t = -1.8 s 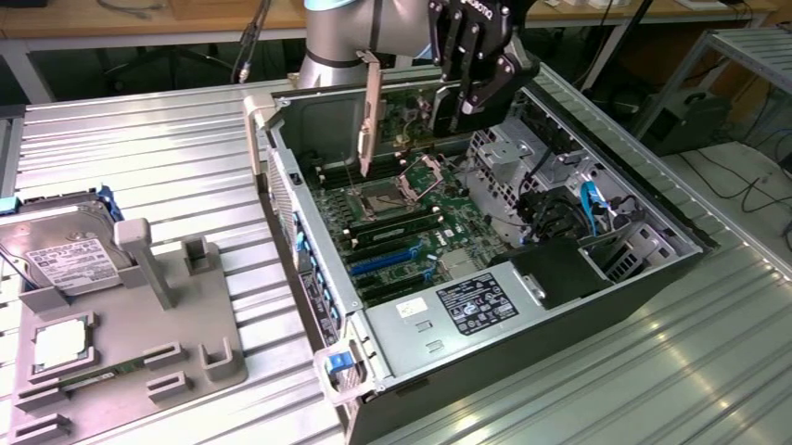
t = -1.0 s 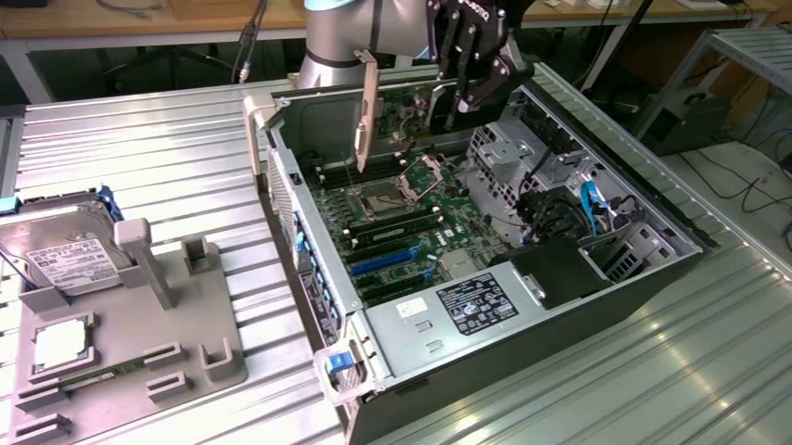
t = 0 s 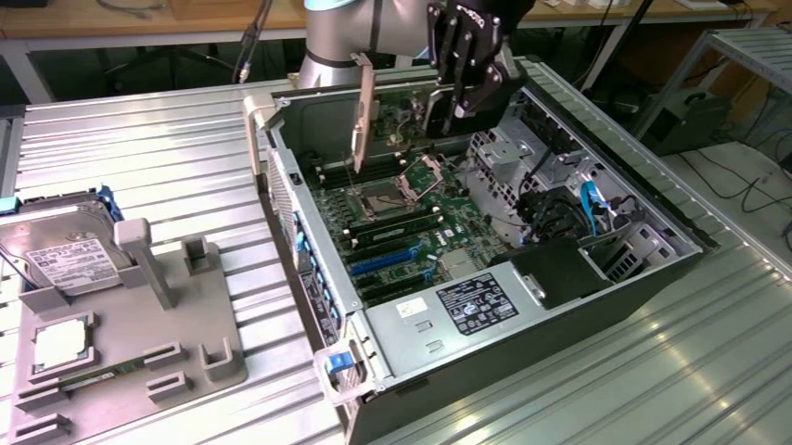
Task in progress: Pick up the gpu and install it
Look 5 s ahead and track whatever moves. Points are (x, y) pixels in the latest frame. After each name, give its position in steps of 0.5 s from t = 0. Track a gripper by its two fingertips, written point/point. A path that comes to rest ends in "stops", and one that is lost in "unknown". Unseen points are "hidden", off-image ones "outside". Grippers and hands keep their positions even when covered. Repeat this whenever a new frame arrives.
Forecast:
green graphics card: (432, 112) (430, 116) (429, 119) (429, 121) (429, 122) (428, 123) stops

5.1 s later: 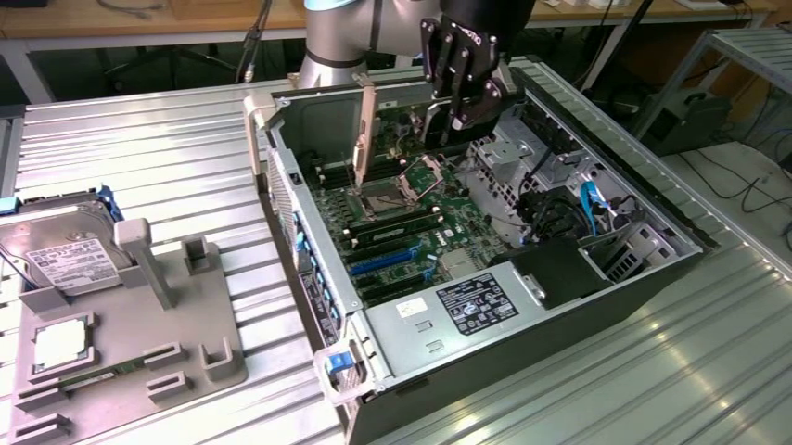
green graphics card: (428, 129) (428, 129) (428, 130) (428, 132) (427, 135) (425, 141) (422, 147) (420, 151) (417, 155) (415, 159) (413, 166)
gripper: (440, 128)/(449, 139) (440, 129)/(449, 140) (440, 130)/(449, 141) (439, 132)/(448, 143) (438, 134)/(448, 145) (436, 140)/(445, 151) (433, 146)/(442, 158) (432, 150)/(439, 161) (429, 153)/(437, 165) (428, 159)/(435, 170) (426, 164)/(434, 175)

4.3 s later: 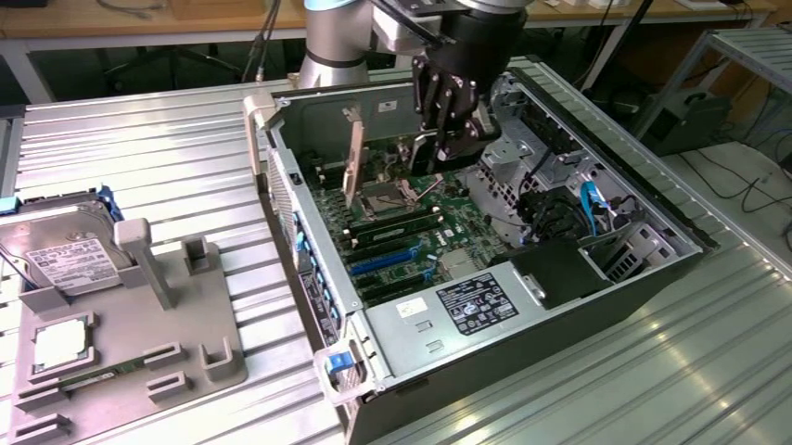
green graphics card: (416, 157) (414, 163) (412, 169) (410, 174) (406, 179) (404, 184) (404, 189) (403, 194) (402, 199) (401, 205) (399, 211)
gripper: (428, 157)/(436, 168) (427, 162)/(434, 173) (425, 167)/(432, 178) (424, 171)/(431, 182) (420, 176)/(427, 187) (418, 180)/(425, 191) (414, 185)/(421, 196) (414, 188)/(420, 200) (413, 194)/(419, 205) (410, 200)/(416, 211) (407, 205)/(413, 216)

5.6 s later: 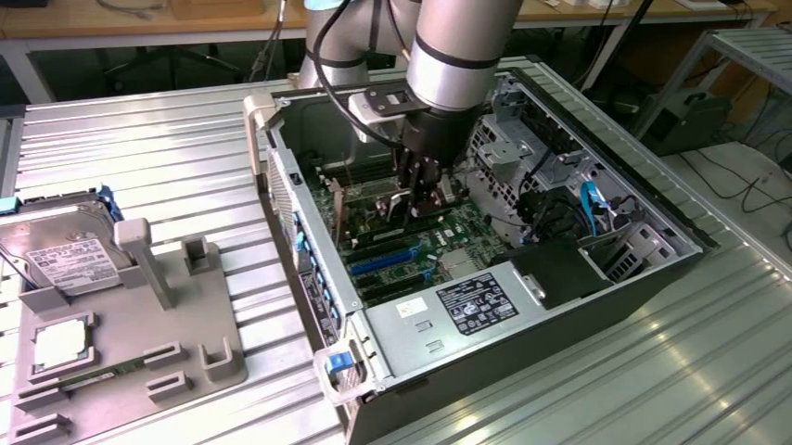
green graphics card: (397, 216) (396, 219) (395, 221) (395, 223) (394, 226) (394, 228) (394, 232) (394, 235) stops
gripper: (406, 209)/(412, 220) (406, 212)/(412, 223) (406, 215)/(412, 226) (405, 218)/(411, 229) (403, 220)/(408, 231) (403, 224)/(408, 235) (403, 225)/(409, 236) (403, 226)/(409, 237) (405, 230)/(411, 242) stops

